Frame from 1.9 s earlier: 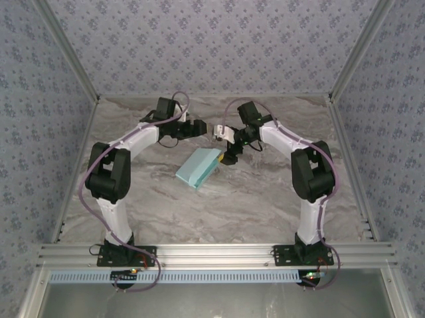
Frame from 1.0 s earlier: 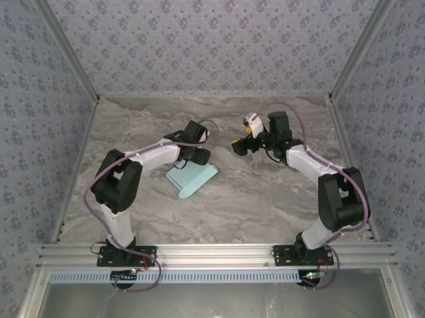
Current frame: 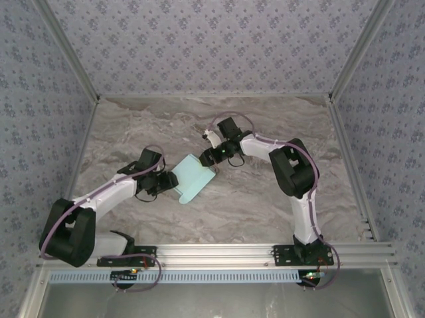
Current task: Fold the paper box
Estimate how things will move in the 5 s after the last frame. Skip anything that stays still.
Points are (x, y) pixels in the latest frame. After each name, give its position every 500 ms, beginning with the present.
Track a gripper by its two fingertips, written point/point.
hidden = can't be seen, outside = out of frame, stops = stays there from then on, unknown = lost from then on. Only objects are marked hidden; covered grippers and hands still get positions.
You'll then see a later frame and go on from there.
light blue paper box: (193, 178) (200, 177) (207, 176) (206, 177) (204, 174) (209, 169) (220, 164) (222, 163) (225, 162) (223, 165) (222, 168)
robot's left gripper: (164, 188)/(175, 183) (175, 184)/(182, 180) (185, 177)/(188, 175) (184, 177)/(186, 176) (182, 177)/(184, 175) (175, 160)/(185, 157) (196, 157)/(206, 176) (205, 161)/(211, 178) (208, 159)/(211, 169) (210, 157)/(213, 167) (205, 164)/(207, 174)
robot's right gripper: (201, 163)/(207, 159) (204, 164)/(212, 162) (215, 156)/(226, 161) (218, 162)/(227, 169) (210, 165)/(217, 171) (219, 160)/(223, 167) (230, 157)/(233, 166) (232, 156)/(235, 165) (235, 154)/(239, 168) (256, 150)/(265, 160) (246, 166)/(258, 161)

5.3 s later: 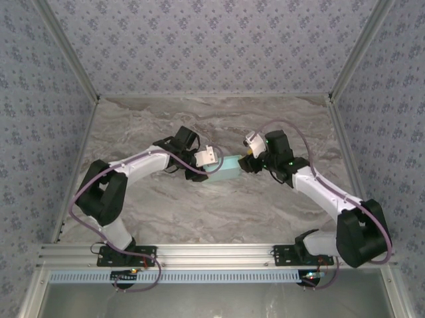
robot's left gripper: (205, 167)/(207, 176) (205, 167)/(207, 176) (207, 163)/(210, 172) (208, 160)/(211, 169) stops
robot's right gripper: (240, 160)/(248, 153) (240, 158)/(246, 153) (235, 151)/(238, 149) (238, 156)/(246, 153) (239, 154)/(246, 151) (238, 151)/(240, 150) stops

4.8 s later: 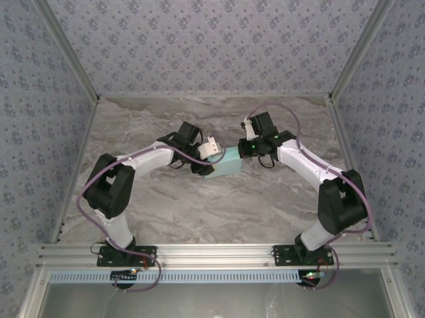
robot's left gripper: (210, 160)/(213, 169) (210, 159)/(214, 169) (207, 156)/(213, 169) (187, 146)/(203, 159) (184, 156)/(198, 162) (202, 149)/(211, 155) (211, 152)/(212, 153) stops
robot's right gripper: (240, 150)/(240, 150) (240, 150)/(240, 150) (239, 153)/(239, 153) (238, 156)/(239, 156) (244, 157)/(244, 157) (249, 157)/(249, 157) stops

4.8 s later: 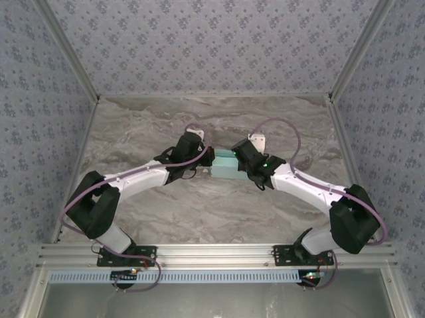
light blue paper box: (230, 164) (230, 164) (232, 167) (234, 174) (234, 177) (233, 175) (232, 174) (231, 171) (230, 168) stops
robot's left gripper: (213, 153)/(213, 153) (213, 154)/(213, 154) (213, 156)/(213, 156) (219, 162)/(219, 162) (213, 162)/(213, 162) (212, 162)/(212, 162) (213, 162)/(213, 162) (203, 161)/(222, 175) (185, 142)/(205, 143) (200, 152)/(216, 151) (204, 153)/(217, 152)
robot's right gripper: (251, 157)/(251, 157) (251, 157)/(251, 157) (248, 158)/(254, 159) (248, 161)/(261, 162) (245, 161)/(266, 151) (231, 177)/(241, 155) (225, 177)/(228, 163) (226, 171)/(228, 161) (225, 168)/(228, 158) stops

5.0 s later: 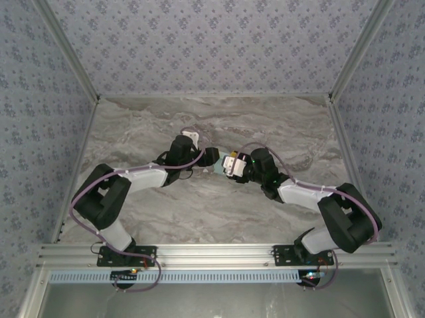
light blue paper box: (232, 166) (234, 164) (234, 162) (232, 162) (232, 161) (232, 161) (232, 161) (232, 160) (225, 170) (219, 179) (219, 179)
robot's left gripper: (203, 153)/(217, 152) (203, 151)/(216, 150) (203, 150)/(217, 149) (201, 149)/(215, 149) (201, 149)/(215, 148) (201, 148)/(216, 147) (201, 147)/(216, 147) (201, 147)/(217, 147) (193, 152)/(211, 150) (158, 152)/(179, 146) (136, 144)/(161, 143)
robot's right gripper: (227, 168)/(231, 157) (232, 165)/(240, 149) (251, 152)/(261, 146) (249, 157)/(260, 152) (247, 162)/(257, 154) (247, 158)/(256, 147) (247, 162)/(256, 152) (232, 162)/(240, 149) (231, 170)/(234, 159) (222, 192)/(220, 169) (232, 166)/(245, 140)

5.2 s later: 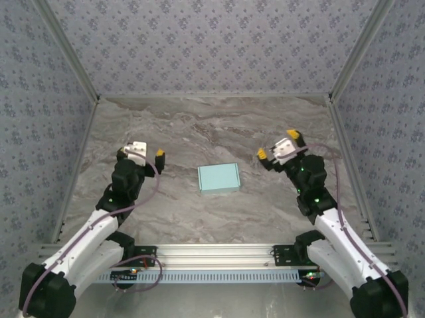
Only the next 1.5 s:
robot's left gripper: (132, 148)/(158, 150) (121, 158)/(144, 158) (121, 154)/(144, 153) (122, 154)/(144, 152)
robot's right gripper: (261, 148)/(286, 133) (287, 161)/(311, 161) (286, 154)/(309, 156) (284, 150)/(306, 152)

